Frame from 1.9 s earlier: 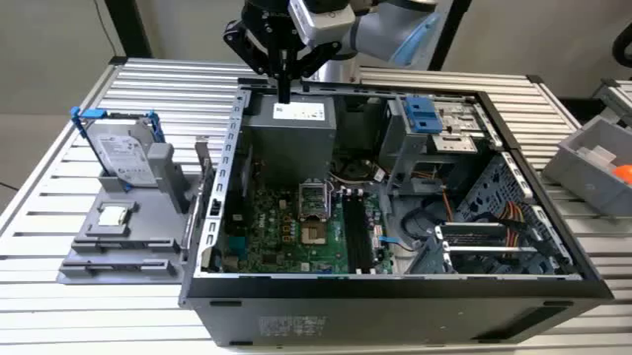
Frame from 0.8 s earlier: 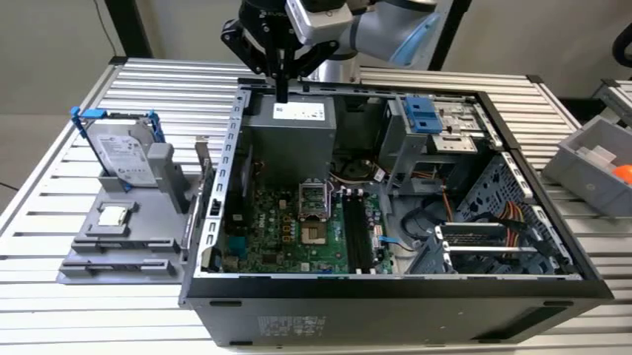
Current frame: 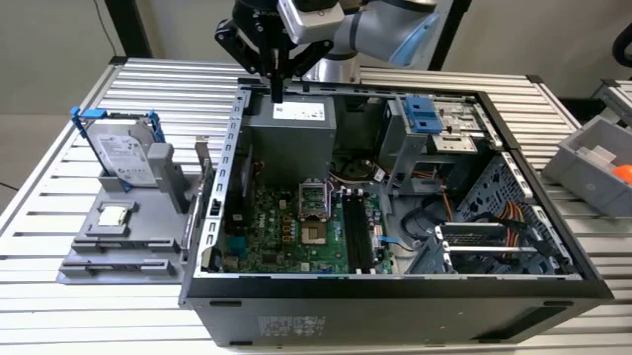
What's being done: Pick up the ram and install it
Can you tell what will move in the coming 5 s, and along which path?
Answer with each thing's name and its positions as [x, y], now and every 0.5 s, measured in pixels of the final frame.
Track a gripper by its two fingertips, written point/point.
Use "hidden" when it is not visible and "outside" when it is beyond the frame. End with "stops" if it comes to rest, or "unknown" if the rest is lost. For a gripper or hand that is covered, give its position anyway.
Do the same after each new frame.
gripper: [278, 99]/[278, 99] [273, 99]/[273, 99] [268, 99]/[268, 99] [265, 99]/[265, 99] [263, 99]/[263, 99] [261, 99]/[261, 99] [259, 98]/[259, 98] [256, 98]/[256, 98] [254, 98]/[254, 98] [251, 97]/[251, 97] [248, 97]/[248, 97]

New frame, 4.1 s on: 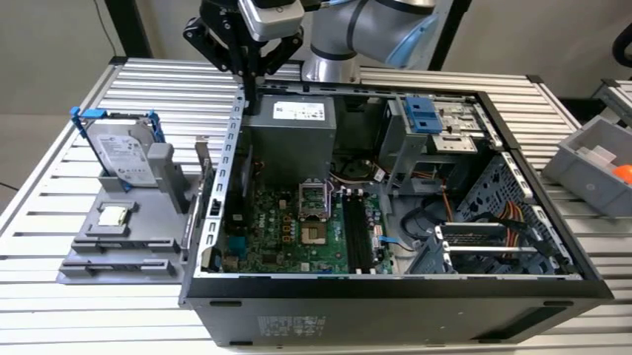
gripper: [253, 98]/[253, 98] [251, 97]/[251, 97] [248, 97]/[248, 97] [245, 97]/[245, 97] [243, 97]/[243, 97] [239, 97]/[239, 97] [236, 97]/[236, 97] [231, 96]/[231, 96] [227, 96]/[227, 96] [222, 96]/[222, 96] [218, 96]/[218, 96]

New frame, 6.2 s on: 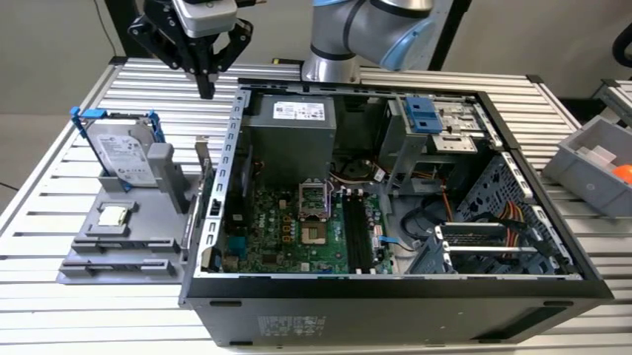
gripper: [209, 95]/[209, 95] [205, 95]/[205, 95] [201, 95]/[201, 95] [196, 95]/[196, 95] [191, 95]/[191, 95] [186, 94]/[186, 94] [180, 94]/[180, 94] [174, 94]/[174, 94] [169, 94]/[169, 94] [164, 94]/[164, 94] [158, 94]/[158, 94]

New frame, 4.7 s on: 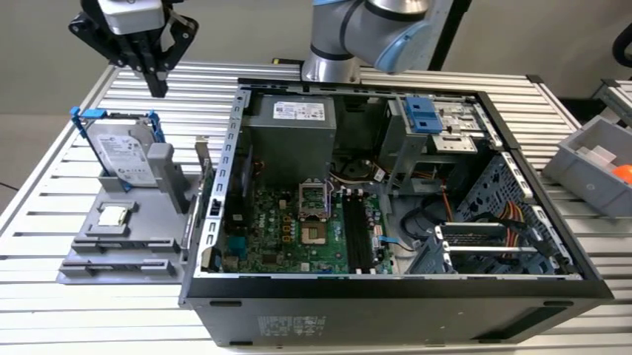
gripper: [161, 94]/[161, 94] [155, 93]/[155, 93] [149, 93]/[149, 93] [143, 93]/[143, 93] [137, 93]/[137, 93] [132, 93]/[132, 93] [127, 92]/[127, 92] [121, 92]/[121, 92] [117, 92]/[117, 92] [112, 92]/[112, 92] [108, 91]/[108, 91]

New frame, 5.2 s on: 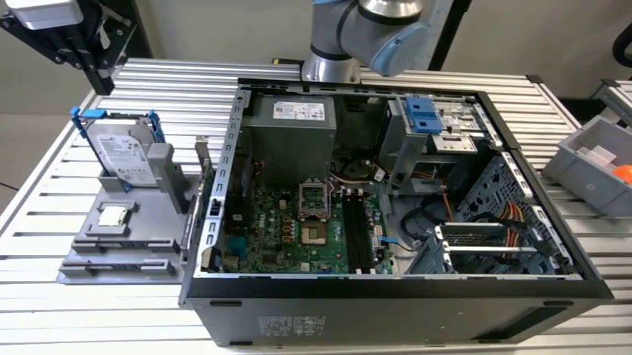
gripper: [106, 91]/[106, 91] [104, 91]/[104, 91] [104, 91]/[104, 91] [103, 93]/[103, 93] [102, 95]/[102, 95] [100, 97]/[100, 97] [98, 100]/[98, 100] [96, 102]/[96, 102] [95, 105]/[95, 105] stops

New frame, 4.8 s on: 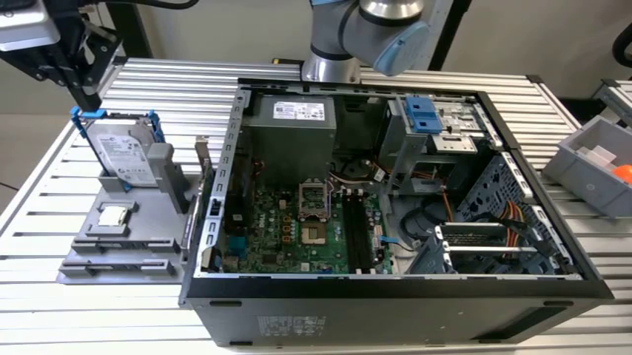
gripper: [92, 108]/[92, 108] [91, 110]/[91, 110] [90, 112]/[90, 112] [88, 115]/[88, 115] [87, 117]/[87, 117] [85, 119]/[85, 119] [83, 122]/[83, 122] [81, 125]/[81, 125] [79, 128]/[79, 128] [77, 132]/[77, 132] [74, 135]/[74, 135]

